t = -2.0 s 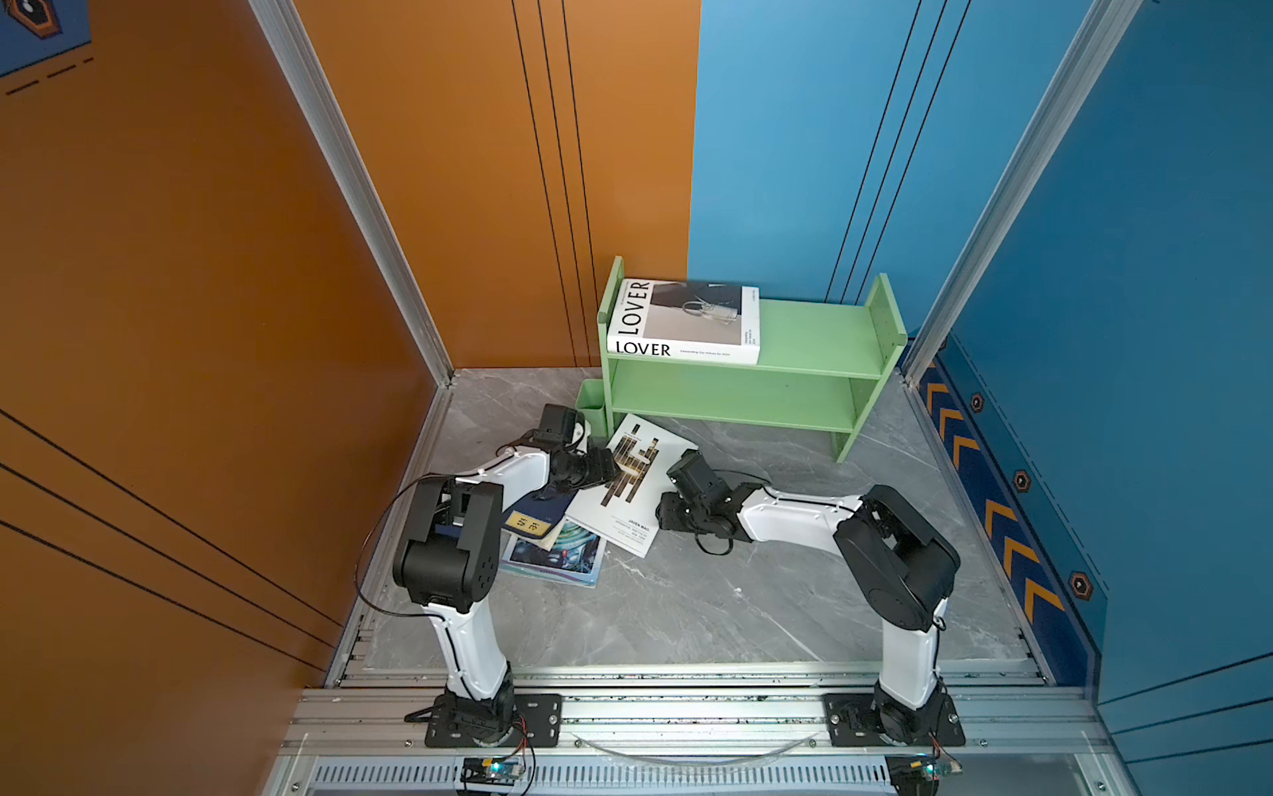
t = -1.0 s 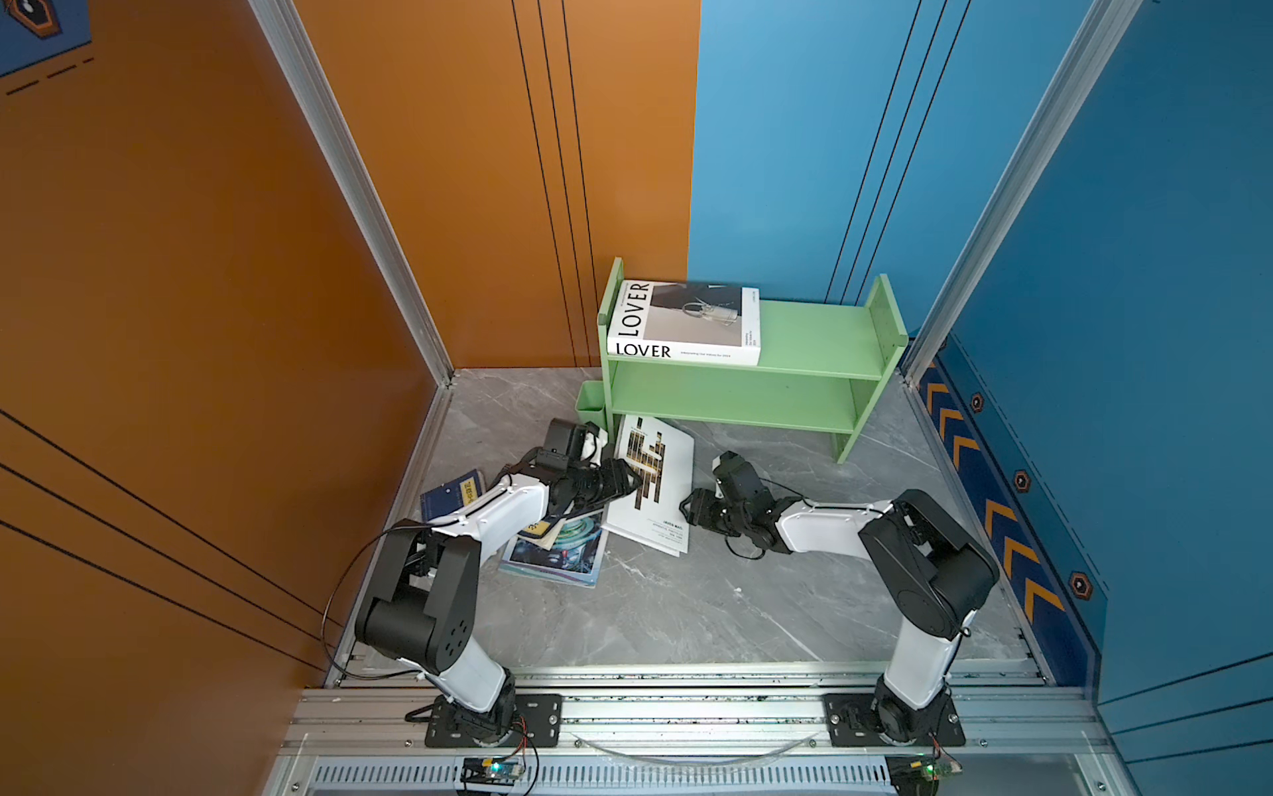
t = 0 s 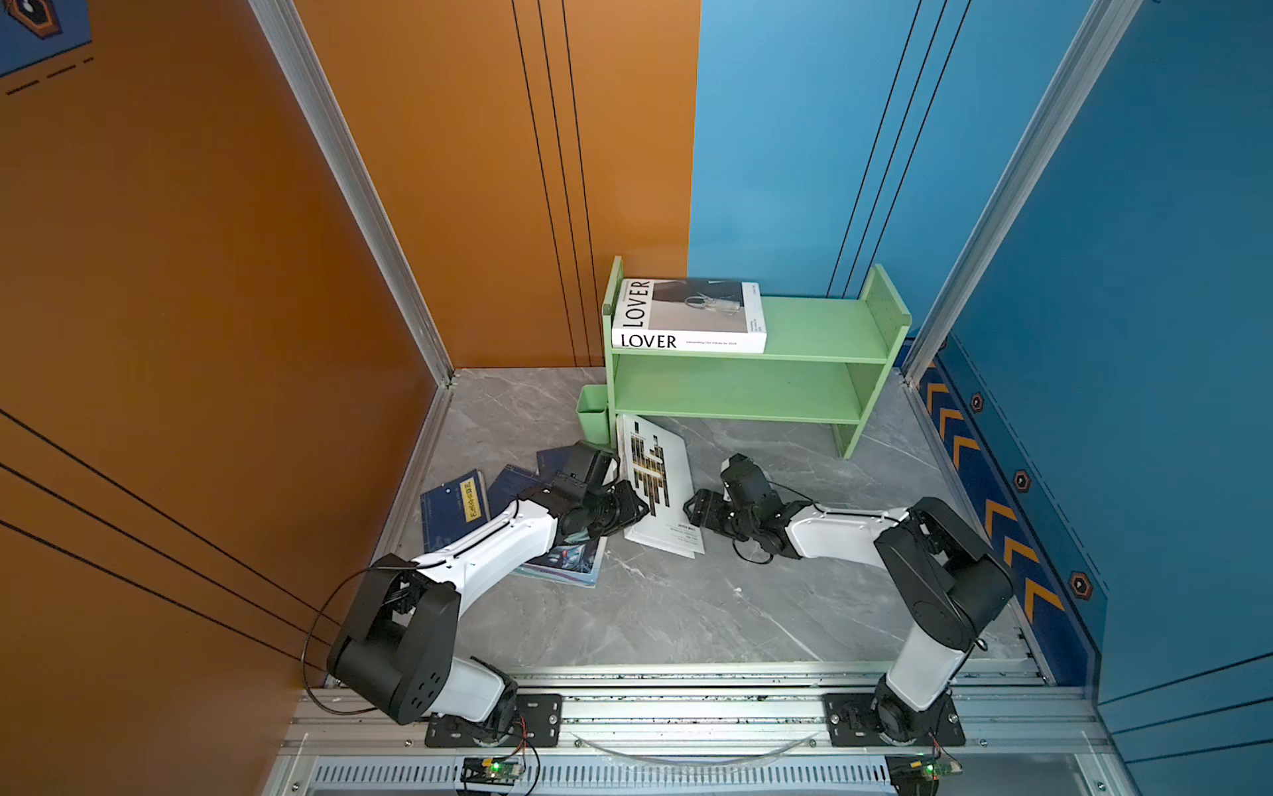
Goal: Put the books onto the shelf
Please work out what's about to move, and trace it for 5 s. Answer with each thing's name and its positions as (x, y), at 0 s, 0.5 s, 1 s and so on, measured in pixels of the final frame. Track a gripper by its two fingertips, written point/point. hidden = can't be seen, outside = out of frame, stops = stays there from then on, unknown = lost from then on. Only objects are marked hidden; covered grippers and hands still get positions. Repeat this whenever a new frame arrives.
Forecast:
white La Dame aux camélias book: (658, 484) (664, 505) (652, 521) (640, 519) (693, 523) (718, 509) (726, 500) (729, 497) (749, 475) (787, 419) (825, 364)
robot's left gripper: (638, 516)/(649, 511) (642, 541)/(650, 535) (633, 562)/(641, 556) (618, 563)/(629, 561) (651, 549)/(663, 557) (674, 528)/(682, 539) (687, 522)/(693, 532) (689, 524)/(695, 535) (695, 520)/(707, 541) (598, 470)/(657, 499) (554, 449)/(599, 446)
robot's right gripper: (684, 509)/(713, 519) (693, 523)/(727, 533) (699, 506)/(735, 515) (705, 440)/(746, 454) (748, 419)/(781, 446) (767, 444)/(797, 477) (765, 468)/(790, 498) (779, 468)/(790, 486) (800, 464)/(806, 476) (856, 443)/(858, 456) (918, 369)/(917, 381)

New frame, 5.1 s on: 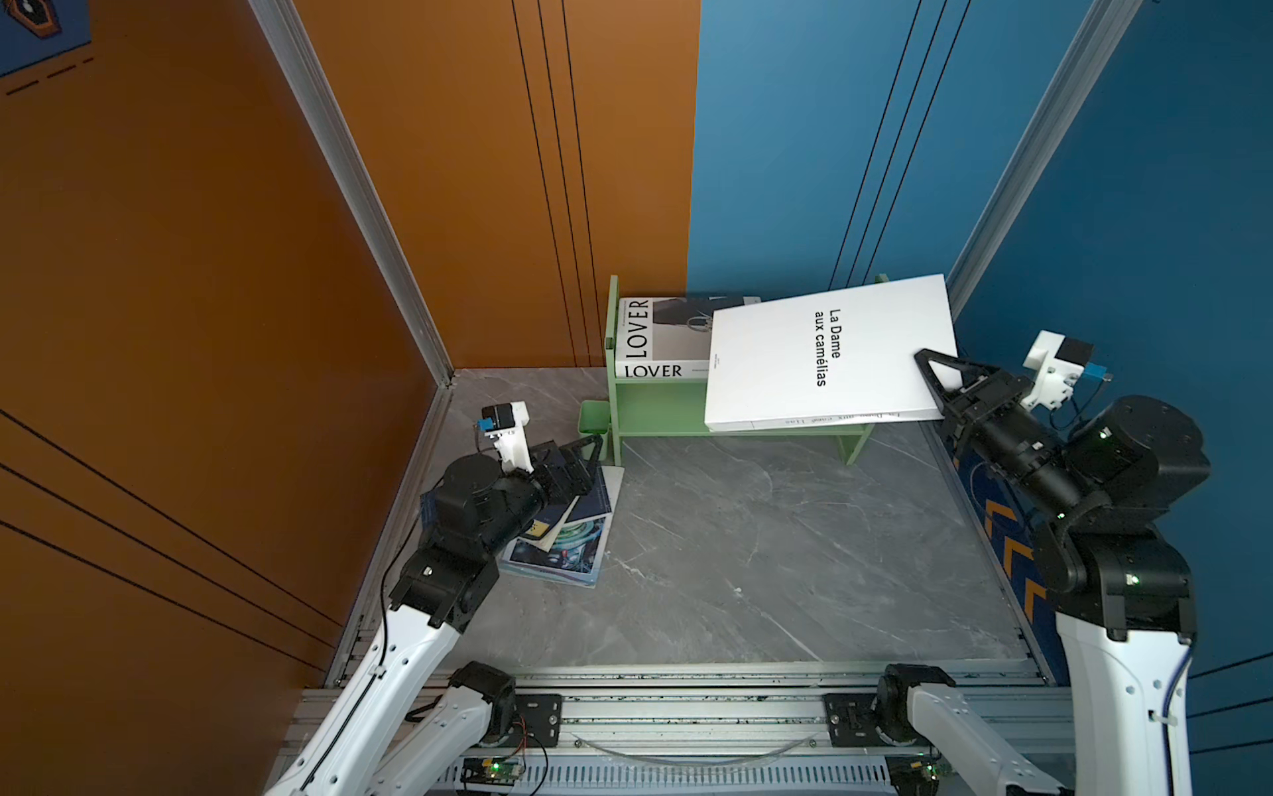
white La Dame aux camélias book: (829, 356) (718, 310) (700, 297) (694, 304) (694, 313) (697, 318) stops
robot's left gripper: (557, 444)/(600, 438) (557, 390)/(586, 373) (578, 355)/(602, 335) (594, 345)/(618, 324) (605, 363)/(637, 340) (601, 363)/(635, 340) (603, 367)/(637, 345) (575, 350)/(604, 329) (554, 342)/(583, 326) (592, 356)/(631, 342) (598, 356)/(641, 342)
robot's right gripper: (916, 353)/(915, 365) (781, 291)/(785, 302) (760, 277)/(763, 288) (753, 285)/(756, 296) (740, 297)/(755, 325) (745, 305)/(772, 330) (761, 318)/(791, 338) (756, 309)/(789, 325) (757, 301)/(791, 316) (751, 316)/(783, 329) (744, 314)/(771, 325)

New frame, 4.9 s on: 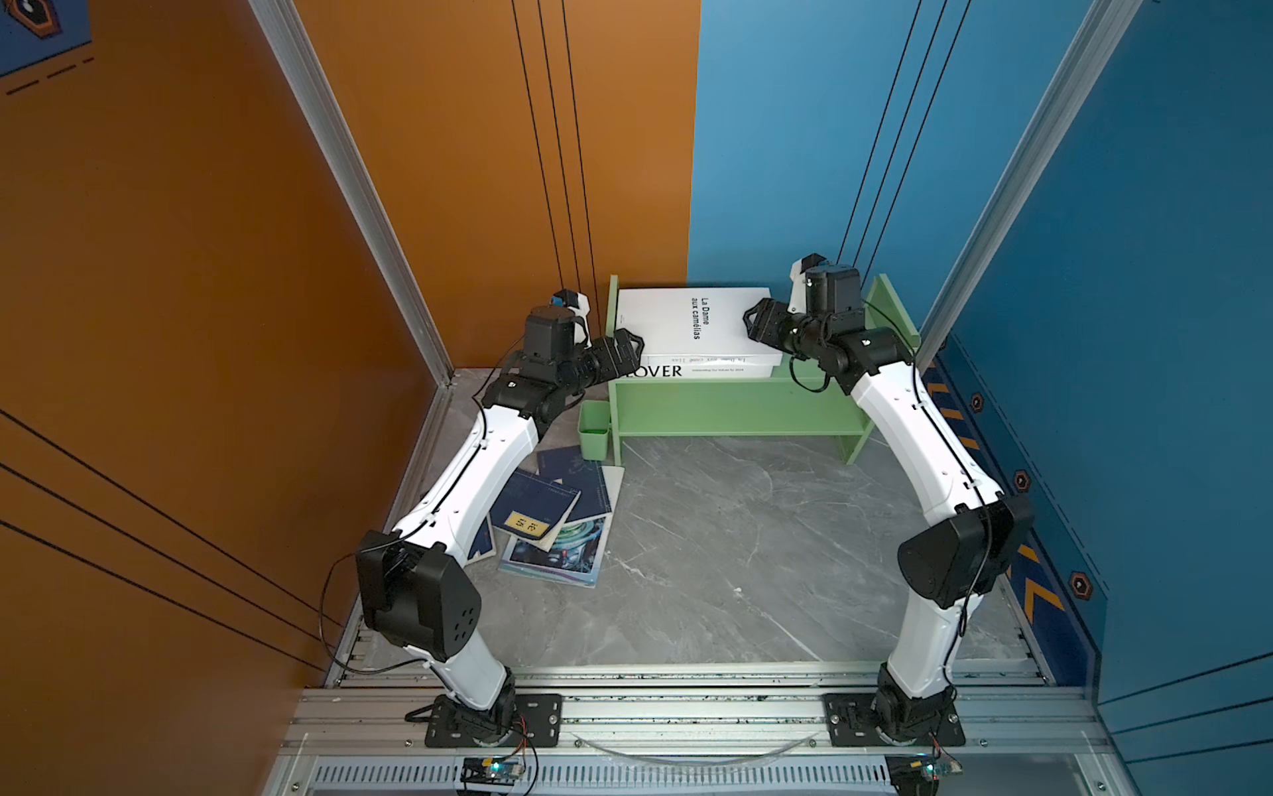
robot's left gripper: (599, 357)/(642, 342) (597, 355)/(641, 340) (599, 353)/(642, 338) (589, 345)/(635, 338) (487, 466)/(527, 437) (502, 488)/(533, 455) (531, 451)/(555, 421) (537, 455)/(562, 429) (504, 483)/(532, 453) (503, 516)/(530, 483) (503, 516)/(529, 483)
robot's right gripper: (745, 315)/(772, 326) (739, 310)/(766, 320) (736, 309)/(766, 321) (753, 313)/(793, 324) (768, 381)/(821, 386) (743, 464)/(789, 477) (703, 478)/(745, 490) (654, 488)/(694, 494) (572, 494)/(609, 491) (555, 494)/(586, 491) (552, 493)/(565, 494)

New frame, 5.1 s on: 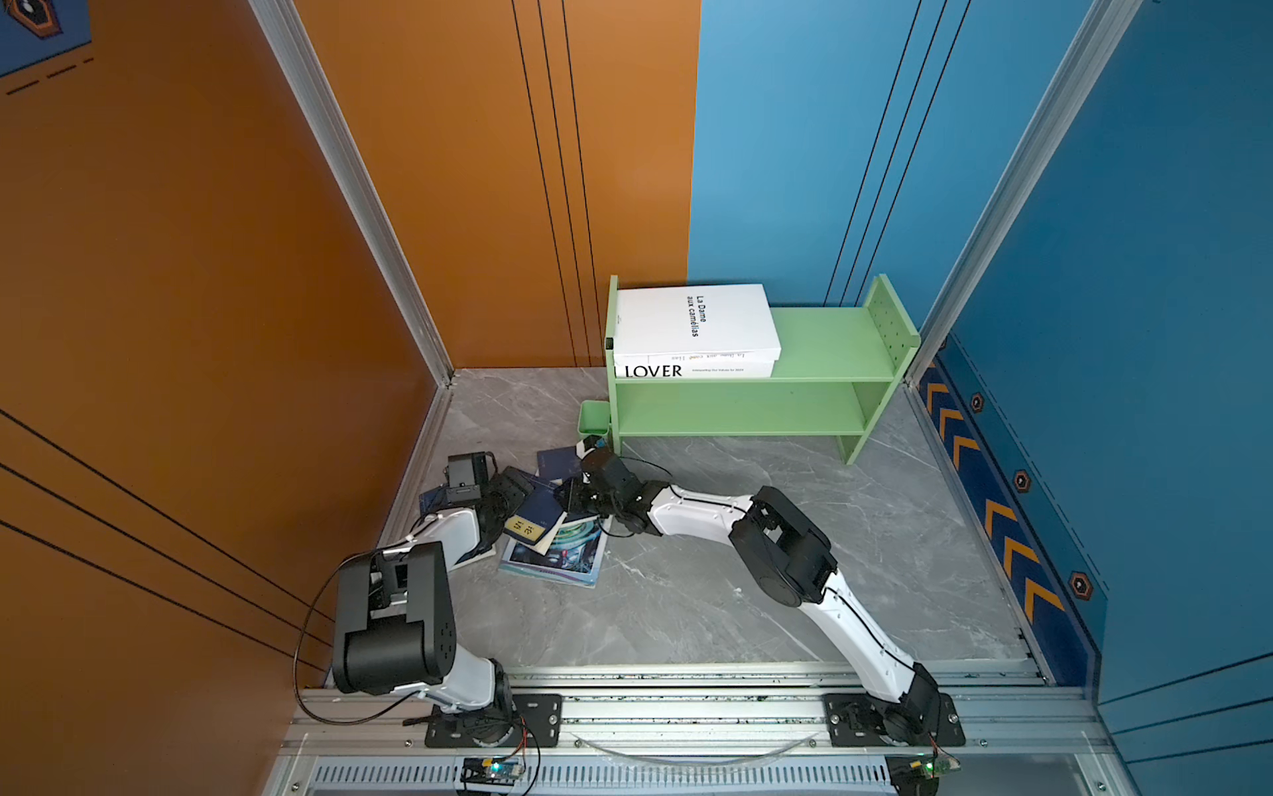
navy book with yellow label: (531, 507) (545, 508) (559, 509) (643, 498) (732, 517) (749, 527) stops
robot's left gripper: (503, 515)/(529, 482) (504, 513)/(528, 479) (497, 500)/(521, 465) (524, 499)/(552, 468) (534, 527)/(561, 503) (547, 512)/(561, 500) (553, 505)/(554, 504) (543, 478)/(544, 477) (522, 521)/(548, 496) (513, 526)/(539, 500) (513, 527)/(540, 502)
robot's right gripper: (553, 494)/(563, 495) (552, 496)/(556, 496) (588, 486)/(592, 487) (677, 483)/(680, 484) (775, 506)/(783, 511) (792, 504)/(815, 516) (794, 496)/(817, 508) (721, 491)/(752, 498) (602, 501)/(640, 500) (585, 498)/(621, 496) (574, 496)/(609, 492)

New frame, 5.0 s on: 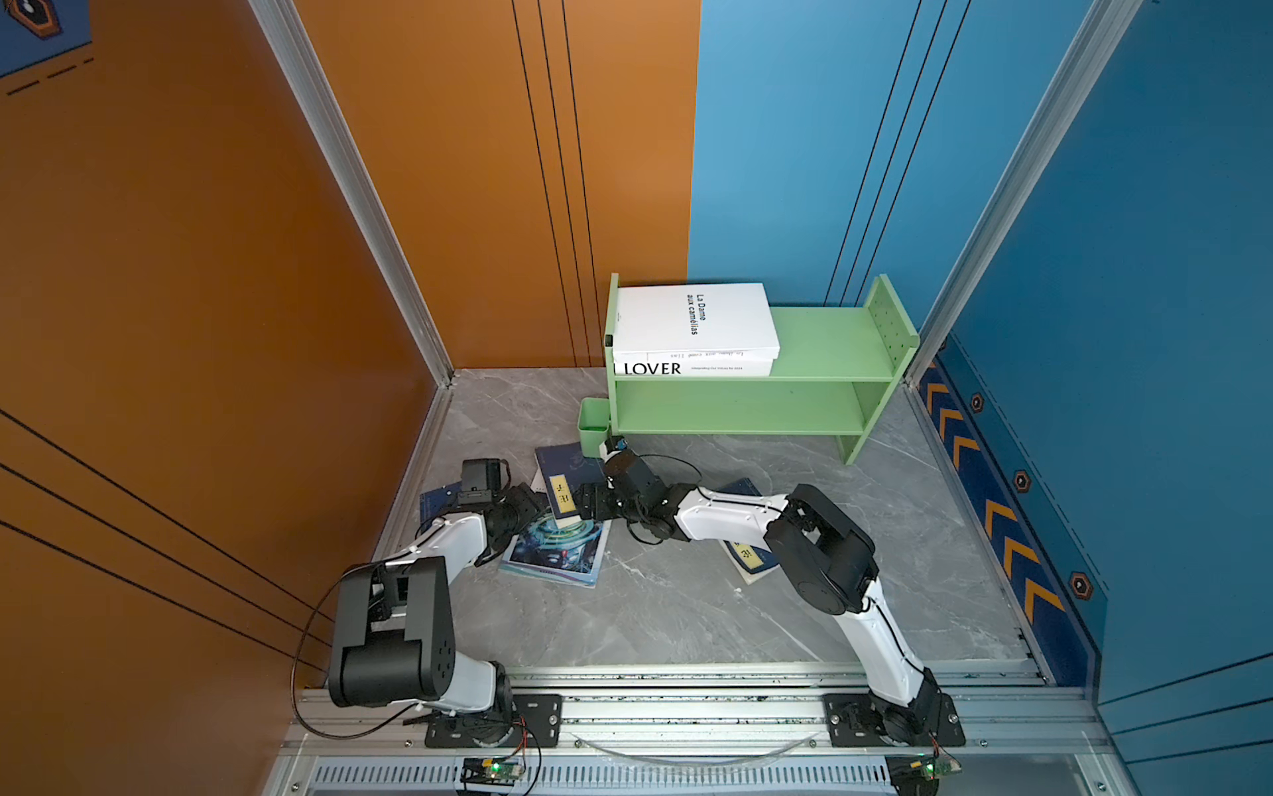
navy book with yellow label: (575, 480) (575, 480) (573, 480) (575, 480) (583, 484) (583, 484) (583, 484) (575, 484) (547, 477) stops
magazine with blue swirl cover: (563, 523) (563, 523) (563, 523) (573, 525) (589, 527) (589, 527) (589, 527) (589, 527) (589, 527) (591, 528) (607, 530)
robot's left gripper: (513, 527)/(540, 502) (503, 526)/(531, 499) (507, 528)/(536, 501) (528, 528)/(555, 501) (533, 546)/(562, 513) (527, 568)/(557, 533) (531, 561)/(560, 527) (532, 560)/(560, 526) (513, 560)/(542, 522) (527, 564)/(553, 526) (557, 546)/(581, 522)
robot's right gripper: (574, 496)/(609, 492) (579, 494)/(616, 487) (570, 492)/(606, 483) (568, 506)/(602, 497) (595, 496)/(629, 490) (588, 486)/(621, 480) (589, 486)/(624, 479) (582, 499)/(616, 491) (532, 523)/(564, 511) (574, 516)/(608, 506) (609, 511)/(640, 506)

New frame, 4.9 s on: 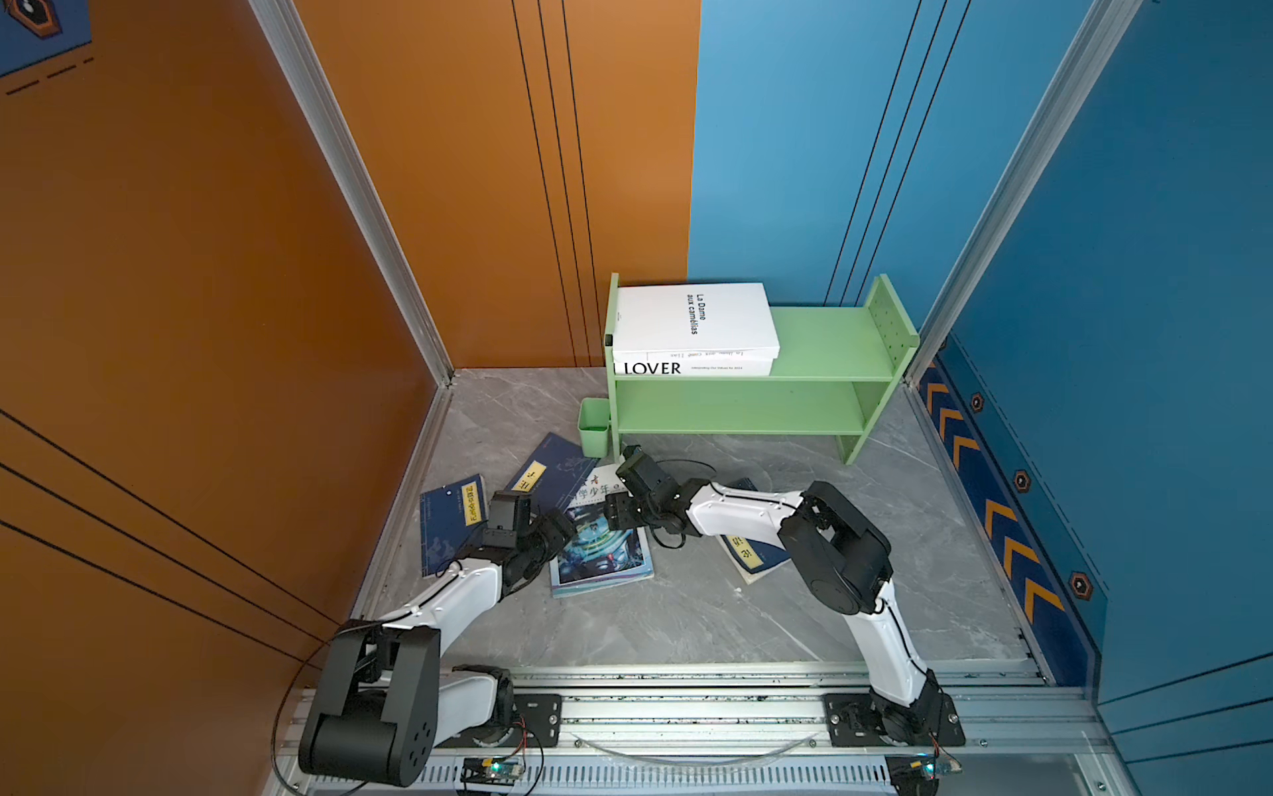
navy book with yellow label: (750, 529) (750, 529) (762, 527) (769, 525) stops
navy book with yellow label: (549, 478) (573, 490) stops
magazine with blue swirl cover: (599, 529) (642, 531) (670, 530) (687, 526) (692, 519) (703, 497) (722, 466) (725, 456) (731, 450) (727, 446) (710, 456)
robot's left gripper: (550, 552)/(576, 523) (595, 548)/(614, 530) (643, 552)/(655, 537) (684, 548)/(688, 538) (686, 543)/(687, 541) (711, 500)/(712, 498) (735, 465)/(736, 464) (747, 455)/(748, 454) (749, 447)/(751, 446) (730, 460)/(733, 457) (641, 469)/(661, 444)
robot's right gripper: (605, 512)/(637, 507) (647, 517)/(678, 513) (675, 509)/(707, 509) (690, 508)/(723, 508) (686, 497)/(723, 499) (750, 455)/(789, 474) (799, 475)/(812, 509) (772, 484)/(778, 520) (762, 461)/(763, 480) (755, 463)/(757, 470) (747, 450)/(750, 455)

